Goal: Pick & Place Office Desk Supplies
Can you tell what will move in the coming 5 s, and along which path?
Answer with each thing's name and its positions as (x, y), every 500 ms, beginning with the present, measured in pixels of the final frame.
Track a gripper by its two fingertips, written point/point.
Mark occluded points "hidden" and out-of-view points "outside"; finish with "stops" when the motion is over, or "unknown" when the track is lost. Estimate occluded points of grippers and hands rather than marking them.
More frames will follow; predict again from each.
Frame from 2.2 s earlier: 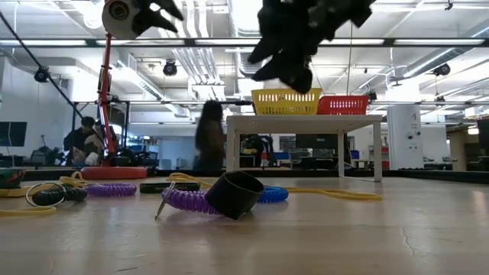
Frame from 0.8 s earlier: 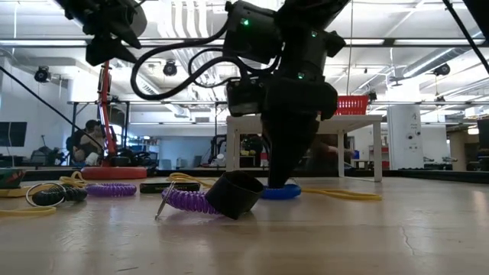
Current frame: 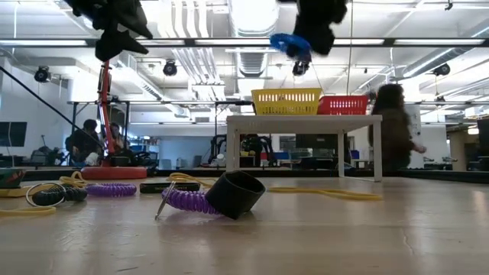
blue coil keychain: (290, 44) (327, 54) (335, 89) hidden hidden hidden hidden hidden hidden hidden hidden
yellow rubber band: (73, 181) (73, 181) (73, 181) (73, 181) (73, 181) (73, 181) (73, 181) (73, 181) (99, 172) (154, 113) (242, 40)
robot's left gripper: (149, 52)/(152, 38) (166, 33)/(169, 18) (187, 42)/(191, 28) (197, 46)/(201, 32) (194, 53)/(198, 39) (156, 104)/(159, 92) (82, 146)/(93, 141) (79, 182)/(95, 178) (108, 184)/(109, 184) (166, 104)/(166, 104) (255, 24)/(255, 24)
robot's right gripper: (291, 54)/(291, 54) (332, 58)/(332, 58) (338, 98)/(338, 98) (331, 105)/(339, 106) (324, 50)/(331, 55) (346, 52)/(350, 63) (338, 48)/(341, 59) (345, 19)/(346, 31) (345, 20)/(347, 32) outside outside

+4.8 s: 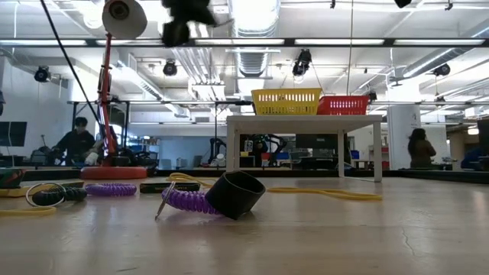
yellow rubber band: (212, 31) (286, 55) hidden hidden hidden hidden hidden hidden hidden hidden hidden
yellow rubber band: (325, 193) (325, 193) (325, 193) (325, 193) (325, 193) (325, 193) (327, 191) (327, 181) (305, 133) (255, 27) hidden
robot's left gripper: (218, 27)/(218, 27) (278, 36)/(278, 36) (281, 75)/(281, 75) (277, 89)/(282, 85) (236, 50)/(240, 42) (177, 43)/(179, 33) (147, 63)/(149, 52) (151, 60)/(152, 50) (151, 60)/(152, 50) (154, 58)/(155, 48) (155, 57)/(156, 46)
robot's right gripper: outside outside outside outside/(345, 7) (305, 6)/(309, 18) (294, 78)/(296, 95) (313, 187)/(317, 189) (323, 204)/(323, 203) (272, 93)/(272, 93) (255, 17)/(255, 17) (286, 64)/(286, 64)

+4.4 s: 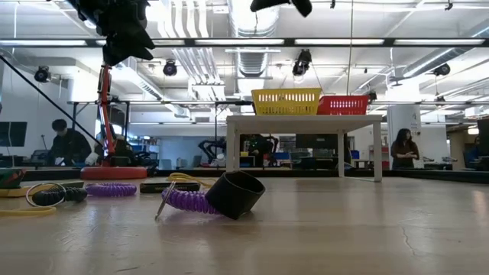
yellow rubber band: (191, 180) (191, 180) (191, 180) (191, 180) (191, 180) (191, 180) (193, 172) (218, 105) (265, 36) (281, 55) hidden
robot's left gripper: (153, 59)/(154, 49) (155, 57)/(156, 46) (155, 57)/(156, 46) (154, 66)/(155, 56) (158, 122)/(153, 116) (201, 152)/(197, 148) (208, 185)/(207, 185) (228, 60)/(228, 60) outside (283, 55)/(283, 55) (283, 74)/(288, 70)
robot's right gripper: (250, 14)/(250, 14) (283, 56)/(283, 56) (286, 79)/(291, 80) (266, 40)/(274, 47) (265, 34)/(272, 41) (307, 22)/(313, 27) (330, 6)/(334, 11) outside outside outside outside

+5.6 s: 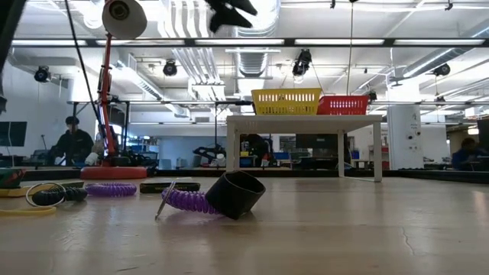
wide black band: (235, 195) (235, 195) (235, 195) (235, 195) (254, 196) (256, 199) (257, 199) (257, 154) (265, 63) (287, 27) (289, 79)
purple coil keychain: (193, 202) (193, 202) (193, 202) (193, 202) (201, 201) (201, 201) (201, 201) (189, 202) (170, 203) stops
robot's left gripper: (251, 26)/(256, 14) (198, 16)/(199, 2) (147, 47)/(146, 31) (133, 48)/(130, 32) (134, 47)/(131, 31) (142, 42)/(138, 25) (140, 46)/(136, 31) (139, 46)/(133, 29) (152, 32)/(147, 15) (183, 29)/(184, 16) (191, 50)/(195, 37)
robot's right gripper: outside/(349, 0) (326, 7)/(307, 36) (234, 76)/(230, 109) (247, 167)/(242, 178) (273, 204)/(271, 205) (248, 103)/(249, 104) (236, 125)/(269, 149) (251, 200)/(275, 211) (266, 38)/(266, 38) (287, 33)/(287, 33) (282, 91)/(282, 91)

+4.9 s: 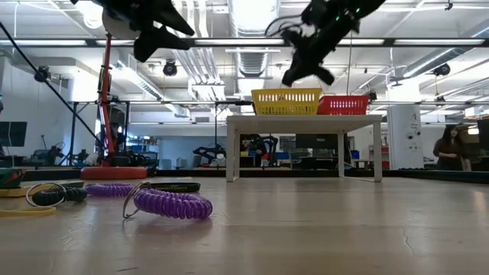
flat yellow and green box: (170, 188) (170, 188) (170, 188) (170, 188) (170, 188) (170, 188) (170, 188) (170, 188) (170, 188) (168, 187) (188, 186)
robot's left gripper: (190, 48)/(194, 35) (191, 51)/(195, 37) (181, 40)/(184, 24) (160, 57)/(161, 44) (160, 64)/(159, 48) (169, 94)/(169, 80) (145, 132)/(153, 121) (158, 156)/(165, 144) (161, 167)/(162, 158) (174, 182)/(175, 176) (170, 183)/(170, 183)
robot's right gripper: (284, 81)/(284, 81) (278, 94)/(284, 99) (275, 69)/(283, 77) (261, 17)/(271, 29) outside/(328, 18) (353, 64)/(372, 82) (350, 91)/(364, 114) (348, 97)/(358, 116) (324, 92)/(336, 111) (275, 60)/(285, 79) (252, 61)/(264, 79)

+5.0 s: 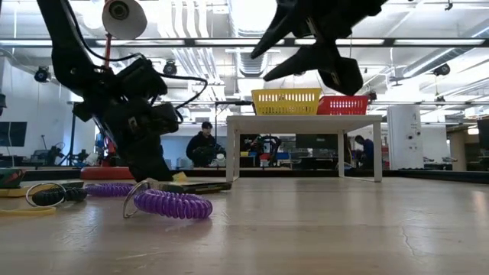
flat yellow and green box: (188, 186) (185, 153) (169, 97) (149, 66) (139, 35) (131, 11) hidden hidden hidden hidden (225, 31)
robot's left gripper: (170, 183)/(170, 183) (170, 122)/(170, 122) (156, 62)/(156, 62) (135, 24)/(135, 24) (128, 6)/(128, 6) (138, 13)/outside outside outside outside outside (211, 43)/(211, 45)
robot's right gripper: (252, 61)/(264, 79) (236, 43)/(247, 63) (203, 15)/(217, 48) (167, 24)/(175, 54) (139, 10)/(145, 34) outside outside outside outside outside outside/(256, 12)

